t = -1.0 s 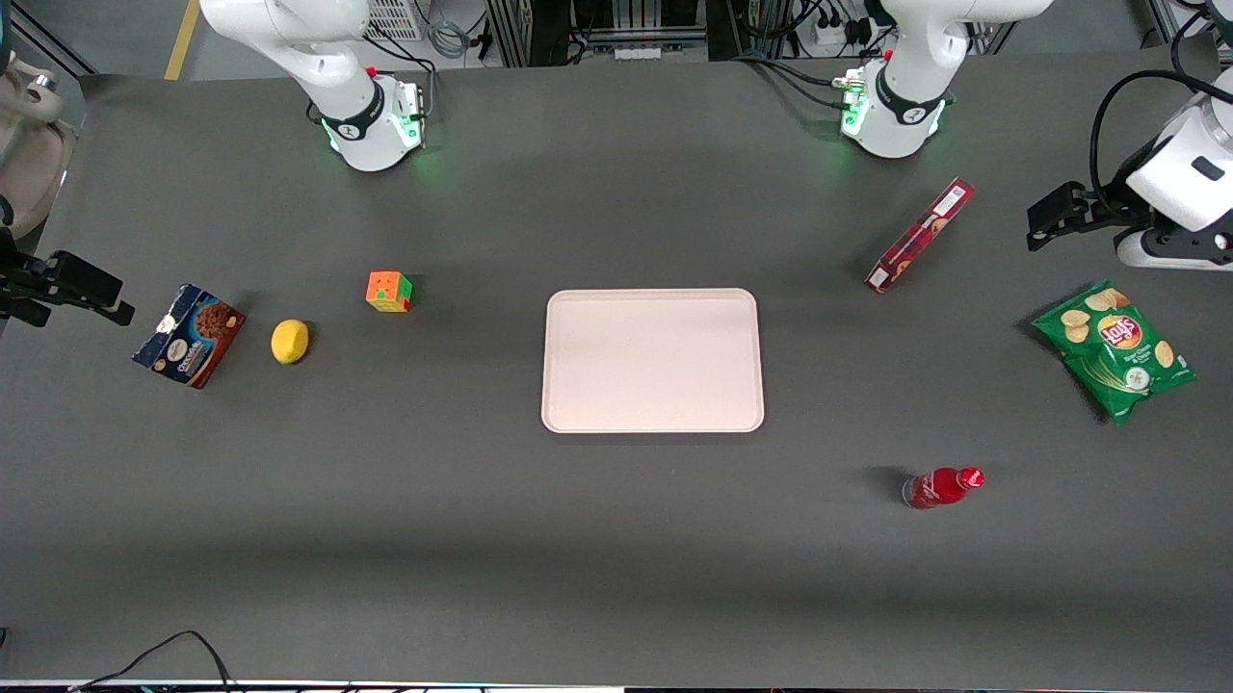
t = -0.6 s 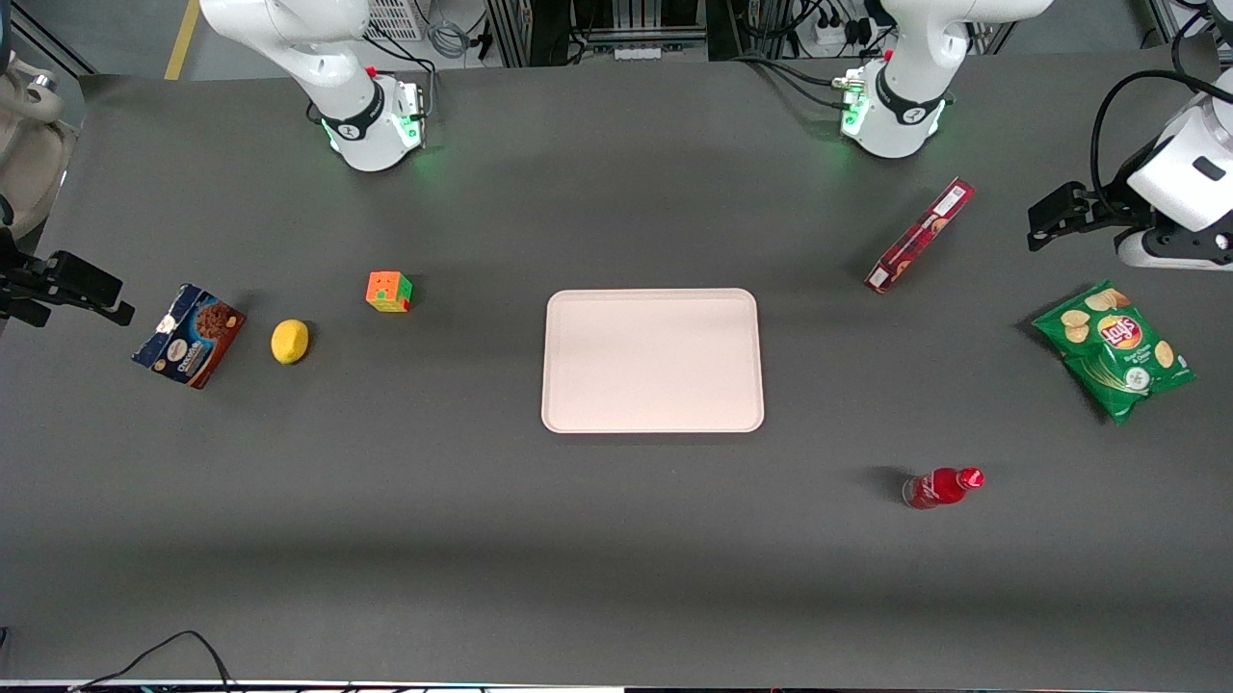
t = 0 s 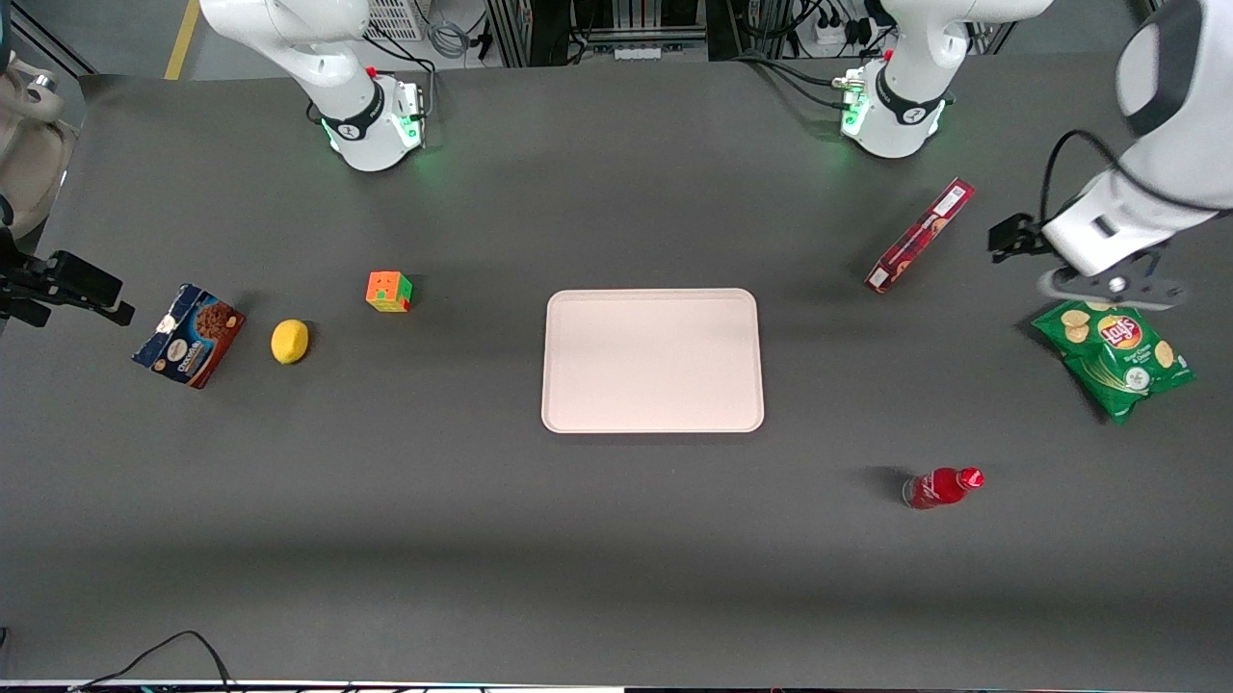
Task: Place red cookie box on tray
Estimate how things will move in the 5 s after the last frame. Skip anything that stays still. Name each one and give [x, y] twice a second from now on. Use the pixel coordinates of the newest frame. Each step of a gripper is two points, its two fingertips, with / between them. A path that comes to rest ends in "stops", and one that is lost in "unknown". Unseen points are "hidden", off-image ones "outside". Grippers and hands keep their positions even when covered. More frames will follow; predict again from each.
red cookie box: [919, 235] [919, 235] [919, 235] [919, 235] [919, 235] [919, 235] [920, 235] [927, 236] [935, 236] [865, 242] [759, 266]
gripper: [1007, 252]/[1081, 260] [954, 267]/[1011, 287] [919, 258]/[966, 284] [910, 231]/[953, 258] [904, 224]/[945, 252] [901, 230]/[938, 255] [907, 239]/[924, 250] [909, 242]/[924, 251] [933, 240]/[949, 250] [845, 236]/[867, 245] [730, 279]/[751, 283]

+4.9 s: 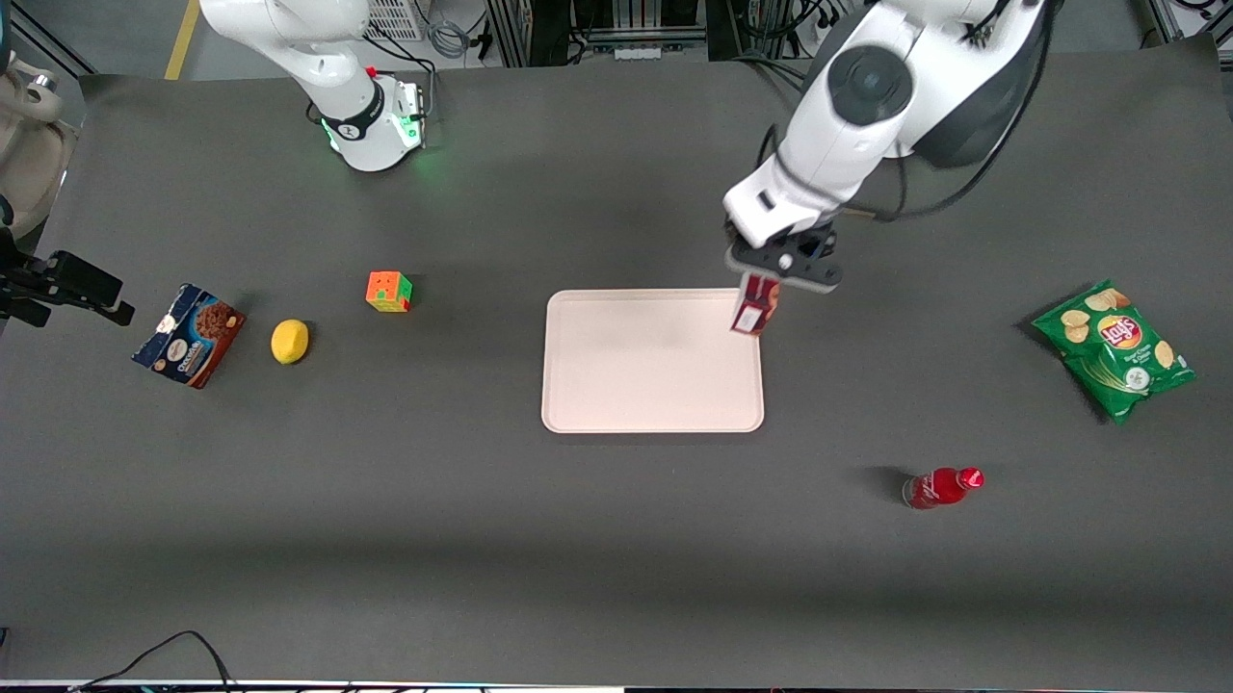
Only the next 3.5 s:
red cookie box: [771, 252] [727, 304] [725, 337] [730, 356] stops
gripper: [754, 258]/[776, 263] [706, 317]/[726, 320] [706, 352]/[724, 352] [718, 369]/[736, 369] [708, 371]/[751, 369] [715, 385]/[769, 382] [866, 376]/[931, 377] [1010, 307]/[1084, 313]

